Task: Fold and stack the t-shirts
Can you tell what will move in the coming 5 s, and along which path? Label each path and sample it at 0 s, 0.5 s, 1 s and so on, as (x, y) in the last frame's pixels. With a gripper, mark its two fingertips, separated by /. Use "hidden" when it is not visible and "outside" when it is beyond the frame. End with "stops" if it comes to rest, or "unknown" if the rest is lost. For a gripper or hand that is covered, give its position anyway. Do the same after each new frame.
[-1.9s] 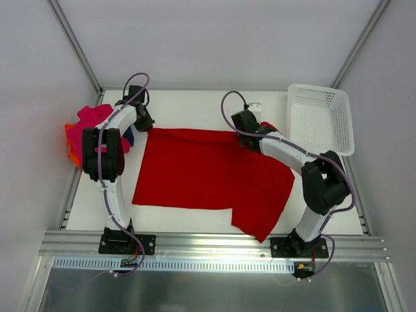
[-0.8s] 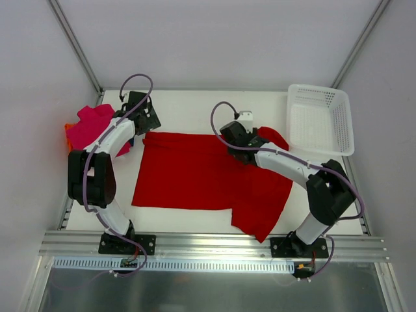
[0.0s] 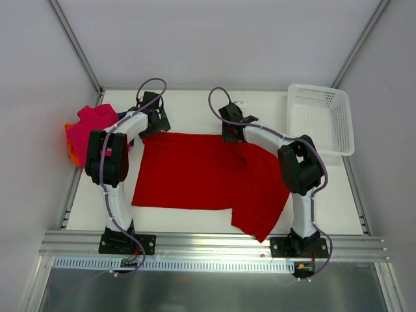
robot's right gripper: (229, 139)/(239, 139) (232, 146)/(238, 146) (231, 147)/(238, 147) (236, 146)/(236, 146) (232, 147)/(241, 147) (229, 148)/(239, 147) (227, 148)/(237, 148) (234, 148)/(234, 148) (249, 146)/(249, 146) (268, 159)/(268, 159) (279, 164)/(280, 164)

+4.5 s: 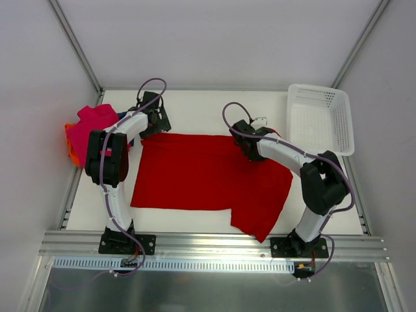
robot's left gripper: (149, 135)/(166, 130) (150, 136)/(167, 130) (150, 137)/(166, 132) (145, 143)/(161, 138) (147, 150)/(162, 146) (144, 145)/(160, 140) (157, 128)/(164, 126) (158, 136)/(164, 134) (150, 138)/(156, 136) (149, 140)/(155, 137) (147, 142)/(153, 139)
robot's right gripper: (265, 157)/(265, 157) (279, 163)/(279, 163) (271, 169)/(292, 171) (242, 154)/(256, 155) (233, 156)/(246, 156) (236, 160)/(252, 160) (250, 141)/(251, 141) (254, 140)/(255, 140) (262, 142)/(263, 142) stops

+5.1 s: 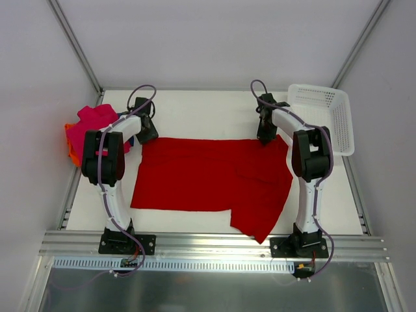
red t-shirt: (216, 179) (219, 176) (219, 169) (216, 163) stops
white plastic basket: (320, 120) (320, 120) (322, 120) (325, 120) (327, 120) stops
robot's left gripper: (147, 142)/(153, 139) (146, 142)/(153, 139) (150, 132)/(156, 129) (149, 124)/(155, 121) (146, 118)/(156, 114) (130, 109)/(150, 100) (130, 174)/(151, 167) (132, 181)/(153, 175) (136, 184)/(156, 178) (138, 185)/(157, 180) (140, 184)/(158, 179)
robot's right gripper: (265, 143)/(265, 143) (270, 138)/(270, 138) (275, 130)/(275, 130) (278, 124)/(278, 124) (279, 120)/(279, 120) (287, 106)/(299, 109) (255, 175)/(269, 177) (246, 198)/(261, 198) (248, 206)/(265, 207) (253, 210)/(270, 212) (249, 208)/(266, 210)

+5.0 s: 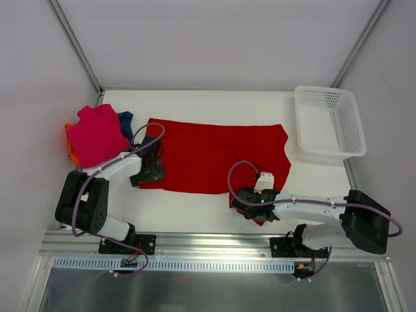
red t-shirt: (216, 163) (215, 163) (215, 164) (215, 165) (215, 165) (214, 165) (215, 165) (216, 163) (216, 156) (216, 150) (215, 146)
robot's left gripper: (140, 184)/(158, 179) (152, 180)/(152, 180) (140, 184)/(159, 180) (135, 187)/(155, 182) (130, 189)/(149, 184) (143, 185)/(146, 184) (145, 185)/(145, 185) (146, 173)/(147, 173) (155, 155)/(156, 154) (163, 134)/(163, 134) (159, 127)/(160, 127)
robot's right gripper: (249, 208)/(266, 210) (249, 207)/(249, 207) (257, 212)/(257, 212) (258, 212)/(258, 212) (257, 212)/(257, 212) (256, 212)/(256, 212) (256, 212)/(256, 212) (254, 200)/(254, 200) (268, 170)/(268, 170) (266, 149)/(266, 149) (265, 142)/(265, 142)

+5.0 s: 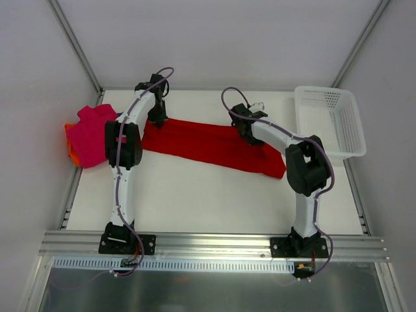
red t-shirt: (214, 146) (214, 143) (214, 143) (214, 143) (214, 143) (214, 143) (214, 143) (214, 143) (214, 144) (213, 148) (212, 156)
robot's left gripper: (159, 127)/(160, 127) (160, 124)/(161, 124) (153, 125)/(165, 124) (147, 114)/(168, 113) (159, 126)/(178, 126) (161, 132)/(178, 131) (154, 115)/(171, 114) (163, 126)/(163, 126) (164, 134)/(165, 134) (161, 146)/(162, 145) (167, 174)/(168, 174)
robot's right gripper: (266, 142)/(266, 142) (267, 135)/(267, 135) (259, 132)/(274, 131) (264, 124)/(284, 122) (259, 135)/(279, 133) (264, 141)/(267, 141) (264, 147)/(267, 146) (265, 147)/(265, 147) (261, 154)/(261, 154) (263, 148)/(263, 148) (263, 141)/(263, 141)

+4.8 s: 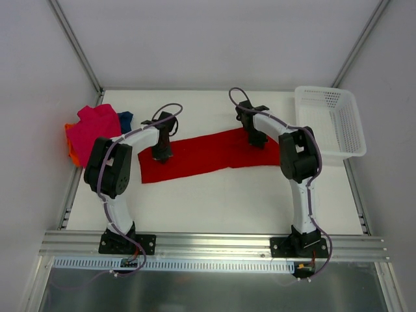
red t-shirt: (211, 153) (213, 160) (224, 165) (236, 173) (237, 177) (237, 177) (237, 177) (237, 177) (235, 175) (231, 169) (228, 165)
robot's left gripper: (163, 162)/(163, 161) (174, 185)/(174, 185) (203, 198)/(204, 198) (233, 216)/(233, 216) (234, 214)/(235, 214) (204, 146)/(230, 146) (228, 121)/(228, 121) (228, 123)/(229, 123) (226, 124)/(226, 124) (207, 112)/(207, 112) (206, 108)/(207, 108)
robot's right gripper: (264, 147)/(264, 147) (259, 132)/(259, 132) (254, 123)/(254, 123) (242, 115)/(242, 115) (232, 111)/(232, 111) (235, 70)/(249, 73) (265, 99)/(265, 99) (258, 136)/(258, 136) (250, 133)/(250, 133) (242, 125)/(242, 125) (233, 123)/(233, 123)

